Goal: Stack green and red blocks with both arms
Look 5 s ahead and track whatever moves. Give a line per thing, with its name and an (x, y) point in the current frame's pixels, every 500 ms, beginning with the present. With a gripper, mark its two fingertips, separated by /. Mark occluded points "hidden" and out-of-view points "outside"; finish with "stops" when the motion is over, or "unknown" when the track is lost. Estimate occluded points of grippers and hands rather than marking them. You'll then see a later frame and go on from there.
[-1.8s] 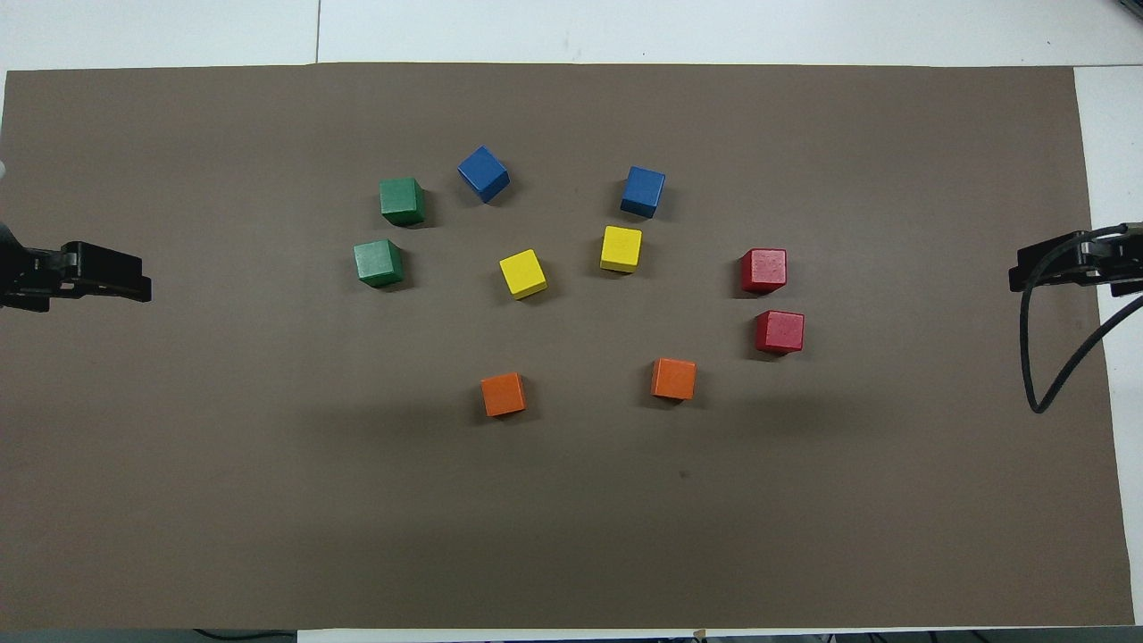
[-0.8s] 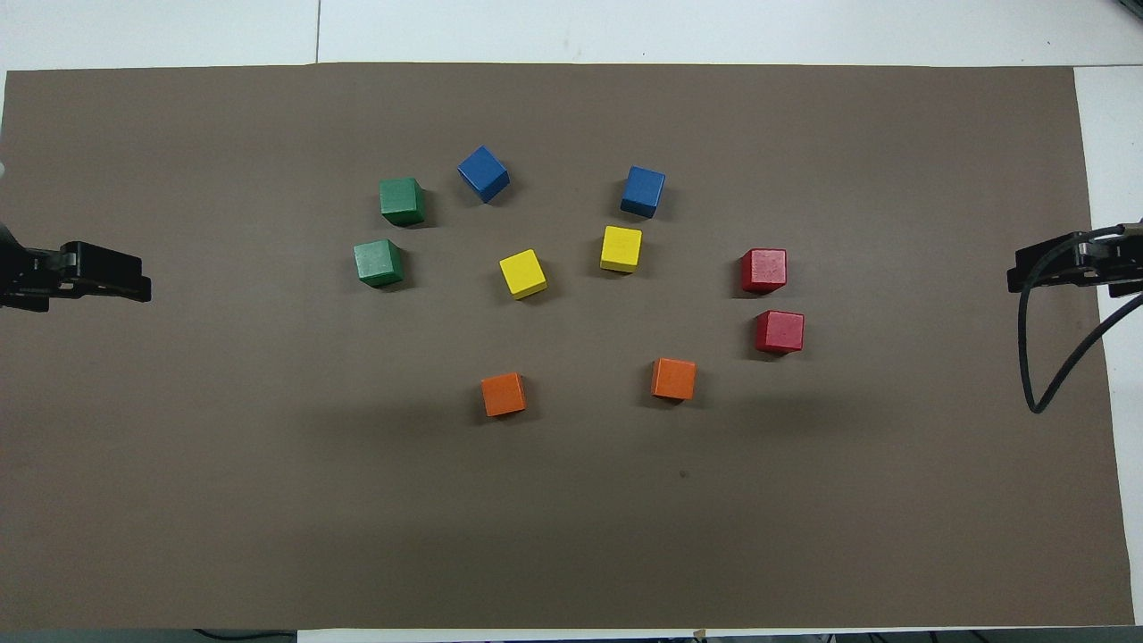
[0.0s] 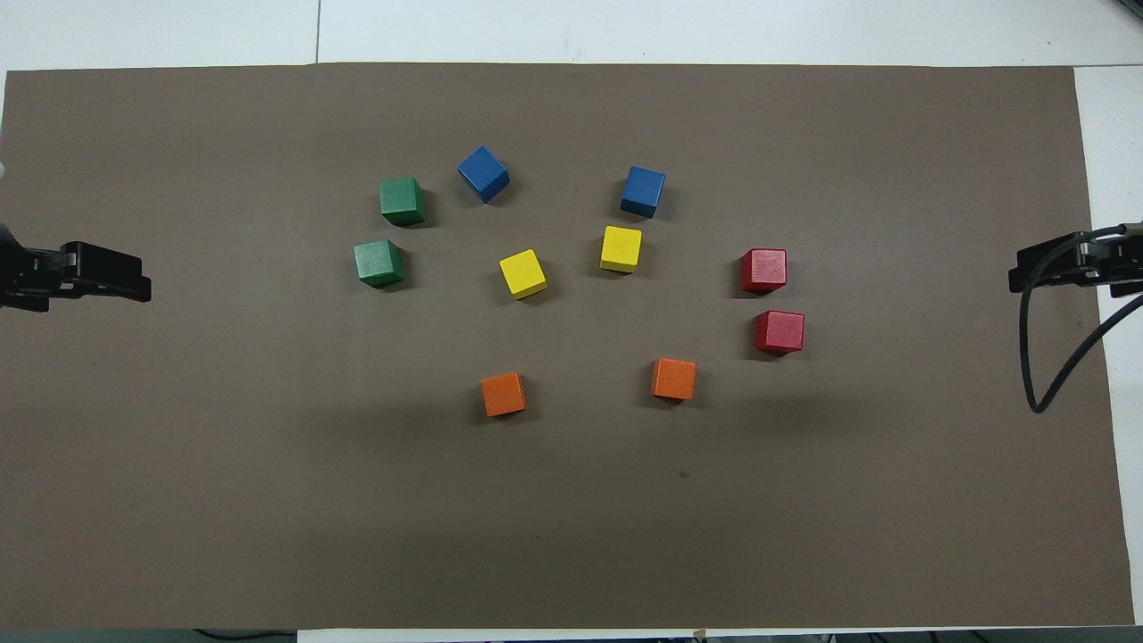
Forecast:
green block: (377, 263) (377, 263) (377, 263) (377, 263) (377, 263) (377, 263) (380, 263) (382, 263) (385, 261) (354, 245) (220, 253)
red block: (779, 332) (779, 332) (779, 332) (779, 332) (779, 332) (779, 332) (779, 332) (779, 332) (779, 332) (780, 329) (874, 288)
robot's left gripper: (137, 289)/(41, 299) (126, 287)/(29, 300) (125, 281)/(29, 295) (329, 250)/(247, 272) (399, 243)/(331, 259) (403, 252)/(341, 271) (410, 248)/(352, 271) (411, 249)/(355, 270) (402, 259)/(370, 271) (377, 244)/(345, 257) (226, 241)/(186, 248)
robot's right gripper: (1109, 285)/(1014, 280) (1111, 284)/(1016, 281) (1103, 281)/(1009, 278) (933, 279)/(847, 265) (870, 288)/(797, 273) (848, 304)/(781, 291) (830, 314)/(766, 301) (811, 323)/(748, 312) (808, 333)/(746, 325) (793, 335)/(755, 330) (937, 273)/(897, 273)

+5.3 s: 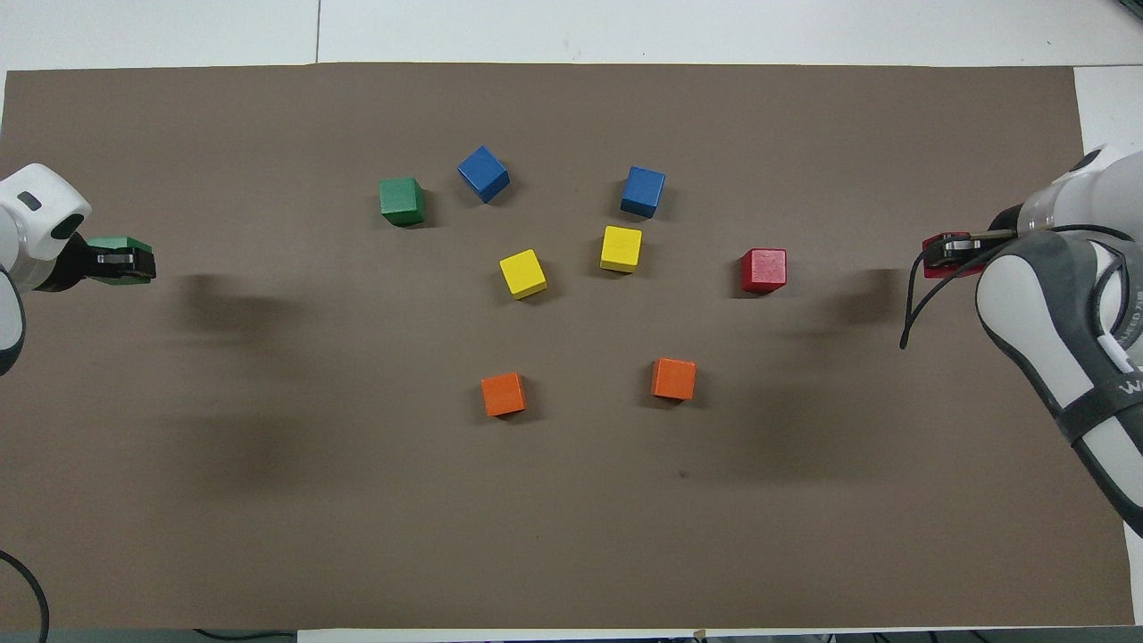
green block: (118, 261) (147, 271) stops
green block: (402, 200) (402, 200) (402, 200) (402, 200) (402, 200) (402, 200) (402, 200) (402, 200) (402, 200) (299, 197) (135, 202)
red block: (948, 255) (939, 270) (934, 291) (927, 296) (927, 296) (927, 296) hidden hidden hidden hidden hidden
red block: (763, 270) (763, 270) (763, 270) (763, 270) (763, 270) (763, 270) (763, 270) (763, 270) (763, 270) (766, 270) (800, 269)
robot's left gripper: (145, 267)/(104, 269) (166, 277)/(129, 277) (171, 274)/(124, 270) (169, 263)/(104, 256) (272, 184)/(202, 194) (402, 174)/(339, 188) (420, 178)/(361, 190) (433, 190)/(376, 201) (420, 192)/(386, 199) (376, 176)/(340, 185) (149, 200)/(104, 205)
robot's right gripper: (966, 258)/(928, 258) (952, 270)/(916, 272) (949, 290)/(914, 293) (946, 295)/(911, 298) (969, 291)/(908, 297) (975, 241)/(900, 245) (846, 235)/(776, 233) (807, 246)/(742, 246) (802, 254)/(739, 253) (795, 264)/(734, 260) (799, 270)/(764, 268)

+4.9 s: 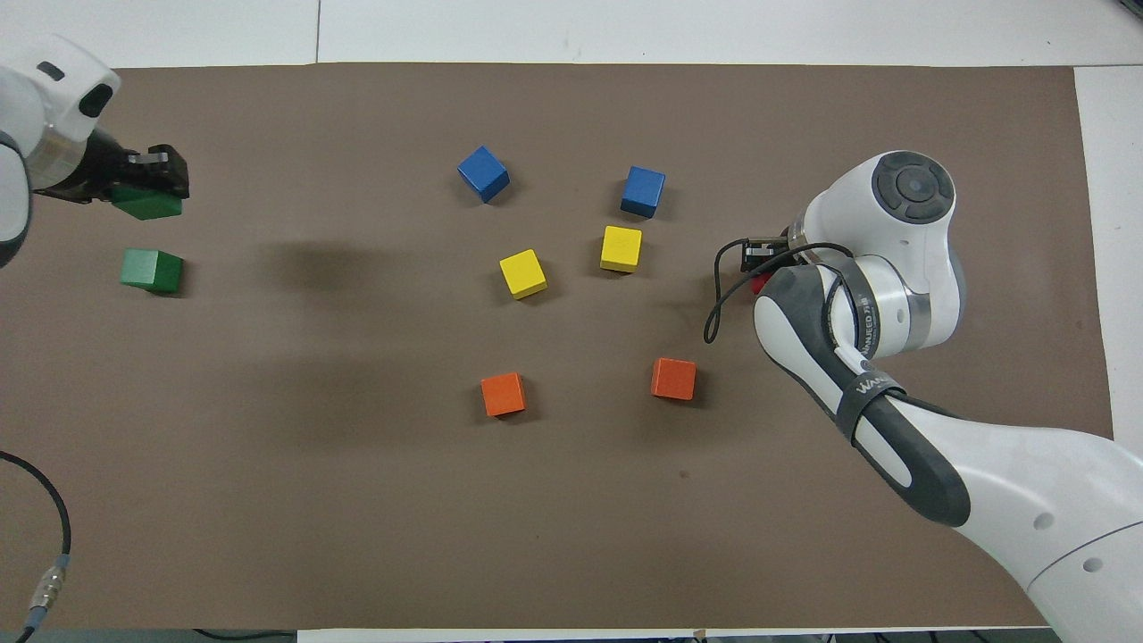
green block: (146, 193) (79, 250) (108, 261) (121, 264) stops
red block: (772, 271) (947, 257) (985, 268) (968, 277) (961, 283) stops
robot's left gripper: (177, 188)/(132, 196) (110, 251)/(68, 249) (140, 261)/(99, 258) (149, 264)/(110, 261) (153, 266)/(114, 263) (154, 265)/(115, 260) (163, 266)/(97, 258) (107, 221)/(32, 211) (96, 213)/(7, 220) (84, 276)/outside (123, 289)/(28, 292)
robot's right gripper: (787, 270)/(753, 268) (958, 254)/(917, 253) (992, 264)/(952, 264) (977, 269)/(939, 271) (973, 275)/(936, 278) (966, 283)/(929, 286) (965, 285)/(928, 288) (966, 283)/(930, 286) (965, 285)/(928, 288) (965, 284)/(928, 287) (984, 281)/(920, 287)

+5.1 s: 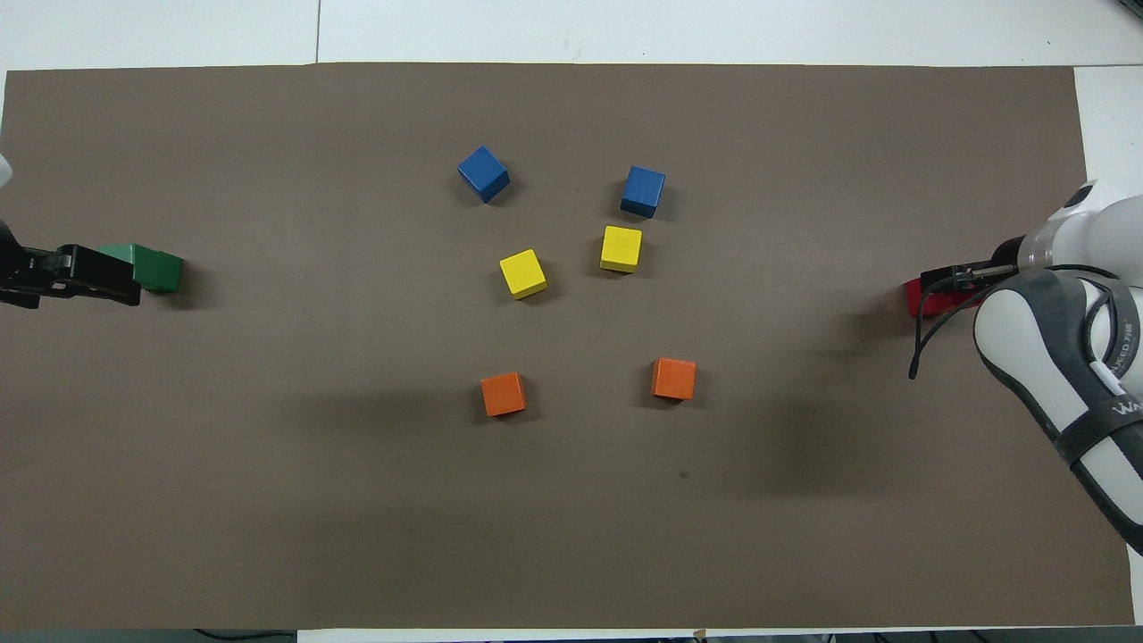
robot's left gripper: (127, 293)/(32, 297) (107, 300)/(7, 307) (113, 316)/(14, 322) (126, 314)/(29, 320) (111, 303)/(11, 308) (105, 302)/(5, 309) (104, 291)/(3, 297) (111, 291)/(13, 298) (113, 291)/(18, 299) (108, 283)/(11, 290) (86, 265)/outside
robot's right gripper: (987, 278)/(922, 283) (1029, 247)/(957, 254) (1074, 268)/(988, 276) (1117, 268)/(1023, 277) (1081, 266)/(987, 275) (1110, 265)/(1014, 270) (1132, 276)/(1034, 281) (1123, 292)/(1027, 297) (1123, 299)/(1028, 302) outside/(1049, 303) outside/(1050, 301)

